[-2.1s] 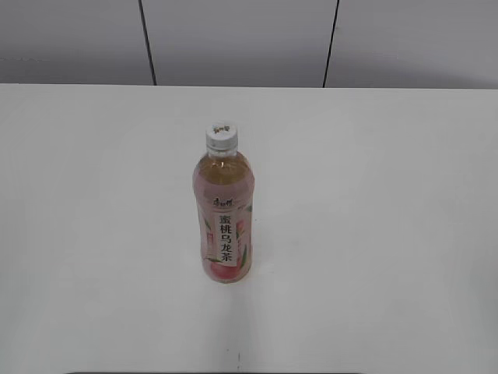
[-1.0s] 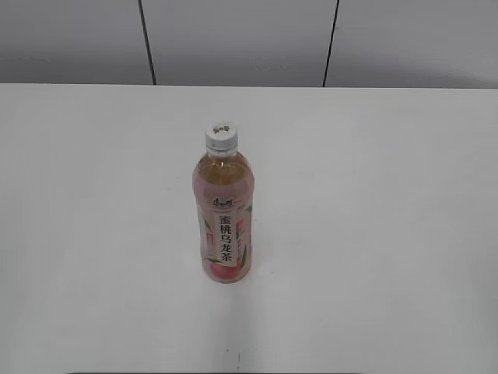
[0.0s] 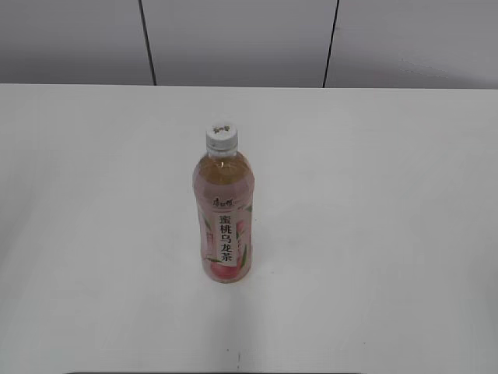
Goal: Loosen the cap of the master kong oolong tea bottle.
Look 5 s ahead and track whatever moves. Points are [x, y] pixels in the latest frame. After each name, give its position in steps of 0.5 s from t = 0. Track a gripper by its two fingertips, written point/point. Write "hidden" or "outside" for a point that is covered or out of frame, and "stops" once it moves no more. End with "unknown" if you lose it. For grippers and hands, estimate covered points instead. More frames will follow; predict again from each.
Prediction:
robot's left gripper: outside outside [28, 82]/[70, 89] [43, 83]/[82, 87] [52, 73]/[90, 80] [87, 123]/[120, 132] [106, 195]/[134, 213] [132, 212]/[155, 237] [153, 199]/[176, 231] [193, 185]/[214, 220] [214, 158]/[234, 191]

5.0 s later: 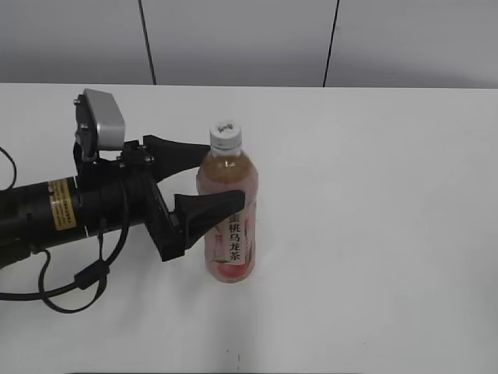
robot's left gripper: [217, 159]/[237, 193] [229, 171]/[249, 206] [238, 164]/[258, 198] [240, 166]/[256, 194] stops
robot's right gripper: outside outside outside outside outside outside [411, 33]/[429, 19] [262, 66]/[282, 49] [205, 96]/[236, 80] [218, 134]/[251, 119] [213, 143]/[249, 128]

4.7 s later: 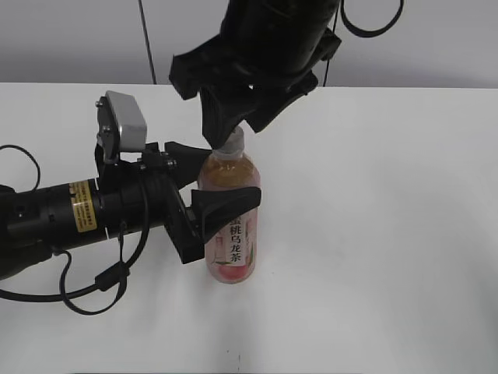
robot's right gripper: [216, 138]/[249, 124] [212, 144]/[250, 127] [206, 133]/[244, 116] [203, 150]/[240, 133] [216, 145]/[238, 134] [219, 147]/[236, 132] [228, 146]/[227, 125] [236, 144]/[218, 124] [237, 141]/[209, 130] [236, 142]/[209, 129] [232, 157]/[192, 123]

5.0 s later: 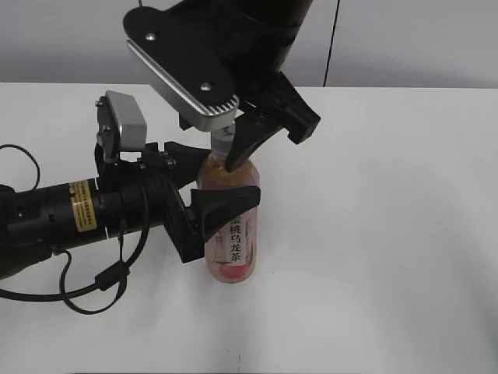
robot's right gripper: [232, 157]/[192, 123] [196, 96]/[196, 45] [170, 61]/[217, 40] [187, 79]/[242, 67] [204, 136]/[257, 122] [205, 140]/[245, 129] [216, 138]/[238, 130] [220, 141]/[233, 125] [230, 143]/[223, 122] [236, 141]/[214, 124] [238, 138]/[211, 127]

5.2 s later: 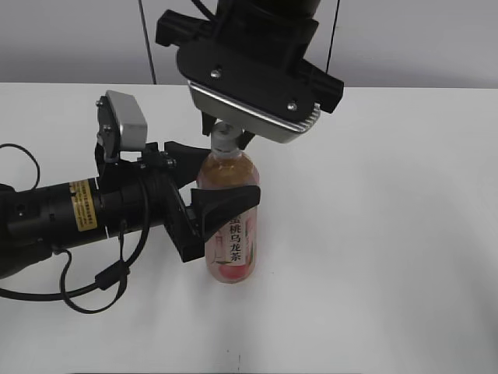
robot's right gripper: [238, 137]/[211, 127] [237, 138]/[210, 128] [237, 136]/[209, 130] [237, 132]/[209, 128] [237, 132]/[209, 128] [228, 133]/[200, 122] [222, 133]/[196, 119] [209, 88]/[199, 63] [222, 90]/[235, 71] [207, 94]/[264, 76] [198, 121]/[252, 110]

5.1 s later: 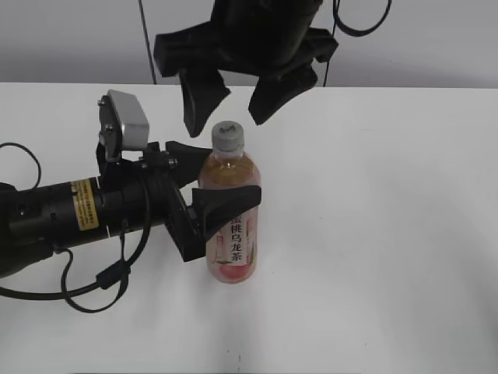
white bottle cap: [228, 136] [228, 136] [228, 136] [228, 136] [228, 136] [228, 136] [228, 135] [227, 133] [223, 128] [219, 110] [232, 95]
robot's right gripper: [198, 126]/[251, 115] [207, 133]/[254, 121] [210, 139]/[245, 129] [216, 139]/[238, 130] [224, 145]/[229, 124] [234, 146]/[218, 125] [235, 144]/[210, 130] [237, 142]/[208, 132] [236, 135]/[208, 125] [224, 124]/[196, 112] [261, 98]/[239, 80]

